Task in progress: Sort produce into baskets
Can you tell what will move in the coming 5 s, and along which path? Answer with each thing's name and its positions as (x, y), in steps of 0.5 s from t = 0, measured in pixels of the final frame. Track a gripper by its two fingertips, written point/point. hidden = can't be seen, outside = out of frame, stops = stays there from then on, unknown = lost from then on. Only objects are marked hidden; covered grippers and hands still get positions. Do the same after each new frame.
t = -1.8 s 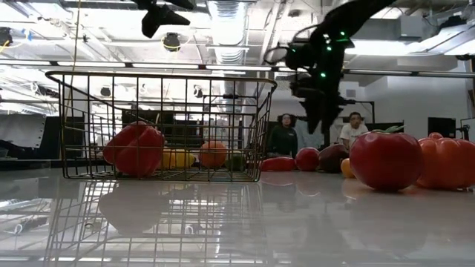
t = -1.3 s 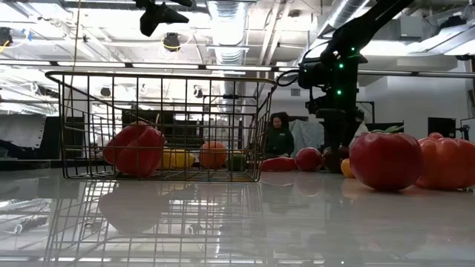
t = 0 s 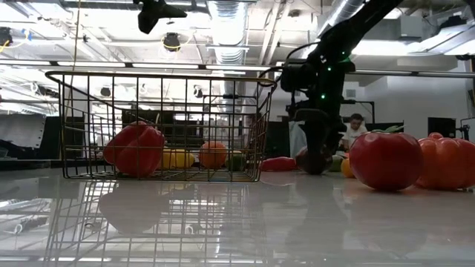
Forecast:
dark avocado: (314, 159) (269, 103) (232, 63) (218, 99) (188, 153) (178, 154) stops
round red fruit: (308, 159) (308, 159) (308, 159) (308, 159) (308, 159) (308, 159) (307, 157) (304, 154) (299, 142) (269, 79) (241, 35)
robot's left gripper: (187, 16)/(189, 0) (186, 17)/(189, 2) (187, 19)/(191, 5) (189, 13)/outside (188, 12)/outside (182, 9)/outside (177, 9)/outside (176, 10)/outside (175, 10)/outside (176, 9)/outside (180, 1)/outside
robot's right gripper: (312, 160)/(324, 161) (280, 100)/(293, 110) (219, 50)/(232, 71) (216, 86)/(232, 103) (220, 79)/(238, 97) (265, 107)/(280, 111) (292, 131)/(307, 132) (307, 163)/(321, 162) (299, 148)/(310, 148) (265, 75)/(273, 89) (238, 20)/(237, 52)

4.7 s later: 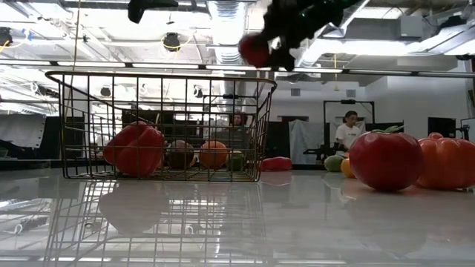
round red fruit: (254, 50) (233, 25) (237, 55) (235, 110) (199, 156) stops
long red chili pepper: (275, 164) (275, 164) (275, 164) (275, 164) (275, 164) (275, 164) (275, 164) (285, 163) (293, 164) (305, 162) (283, 129)
robot's left gripper: (178, 4)/outside outside (182, 1)/outside (181, 2)/outside (181, 2)/outside (181, 1)/outside (180, 3)/outside (176, 6)/outside (175, 4)/outside outside outside
robot's right gripper: (251, 44)/(256, 66) (234, 14)/(231, 47) (227, 53)/(238, 75) (233, 75)/(248, 94) (267, 106)/(283, 114) (274, 127)/(278, 126) (270, 152)/(277, 150) (274, 163)/(279, 160) (287, 165)/(292, 165) (304, 167)/(307, 168) (295, 116)/(299, 120)

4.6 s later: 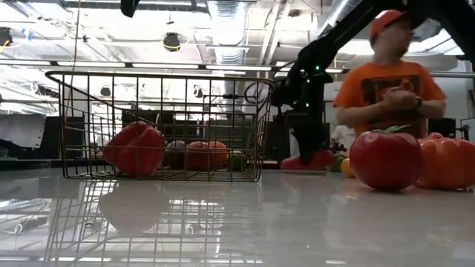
long red chili pepper: (308, 161) (277, 121) (247, 81) (216, 41) (224, 48) (228, 52) (226, 86) (196, 151) (166, 164) stops
red bell pepper: (134, 150) (134, 150) (134, 150) (134, 150) (134, 150) (134, 150) (134, 150) (125, 149) (111, 149) stops
robot's left gripper: outside (189, 1)/outside outside outside outside (196, 20)/(198, 0) (204, 31)/(210, 14) (215, 17)/outside (213, 20)/(216, 2) (210, 27)/(214, 11) (208, 19)/(212, 1)
robot's right gripper: (305, 163)/(309, 165) (292, 103)/(295, 108) (258, 54)/(262, 65) (205, 29)/(210, 46) (217, 47)/(222, 61) (215, 39)/(219, 54) (219, 48)/(223, 62) (237, 54)/(245, 76) (324, 97)/(337, 109) (374, 145)/(390, 144) (367, 179)/(378, 174)

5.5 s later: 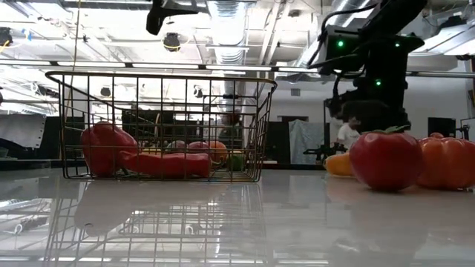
slim orange pepper: (355, 165) (325, 101) (283, 122) (242, 144) (212, 162) stops
yellow-orange bell pepper: hidden hidden hidden hidden hidden hidden hidden (333, 144) (299, 127) (255, 105) (212, 84)
robot's left gripper: (199, 11)/outside (198, 12)/outside (195, 19)/(199, 5) (195, 20)/(198, 4) (189, 17)/outside (190, 17)/outside (190, 17)/(193, 0) outside outside outside outside
robot's right gripper: (372, 170)/(377, 170) (330, 107)/(333, 113) (251, 60)/(256, 72) (223, 69)/(233, 89) (309, 89)/(318, 98) (365, 132)/(375, 135) (387, 160)/(396, 157) (339, 148)/(353, 152) (270, 68)/(283, 88) (236, 25)/(246, 56) (205, 48)/(215, 75)

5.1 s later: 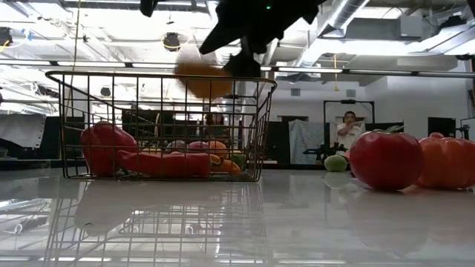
yellow-orange bell pepper: (203, 79) (219, 124) (229, 151) stops
robot's left gripper: outside (188, 2)/outside (182, 33)/(184, 18) (178, 51)/(180, 36) (199, 85)/(200, 70) (226, 80)/(228, 64) (222, 44)/(222, 27) (196, 37)/(199, 23) (178, 24)/(181, 10) (172, 21)/(175, 7) (171, 21)/(175, 7)
robot's right gripper: (204, 51)/(215, 83) (224, 47)/(235, 74) (245, 63)/(257, 86) (253, 44)/(266, 71) (257, 26)/(268, 59) (312, 45)/(326, 67) (363, 129)/(381, 134) (371, 166)/(382, 162) (366, 174)/(376, 172) (371, 171)/(373, 171) (311, 94)/(314, 99)

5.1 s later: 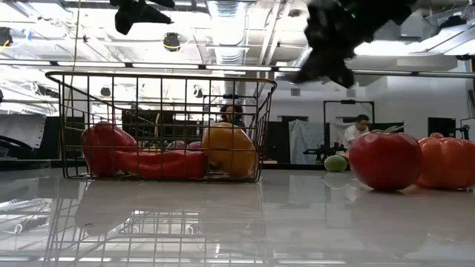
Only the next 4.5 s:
light green fruit: (335, 163) (335, 163) (335, 163) (335, 163) (335, 163) (335, 163) (326, 162) (303, 147) (261, 113) (227, 86)
robot's left gripper: (171, 21)/(175, 7) (171, 21)/(175, 7) (171, 20)/(174, 6) (168, 23)/(172, 9) (165, 23)/(168, 9) (164, 25)/(166, 11) (162, 27)/(165, 13) (159, 27)/(162, 14) (162, 22)/(166, 8) (168, 8)/outside
robot's right gripper: (297, 78)/(300, 84) (232, 58)/(236, 68) (263, 87)/(275, 104) (299, 127)/(311, 133) (322, 137)/(336, 138) (333, 166)/(346, 164) (320, 165)/(329, 163) (314, 157)/(323, 157) (279, 104)/(287, 115) (218, 84)/(231, 101)

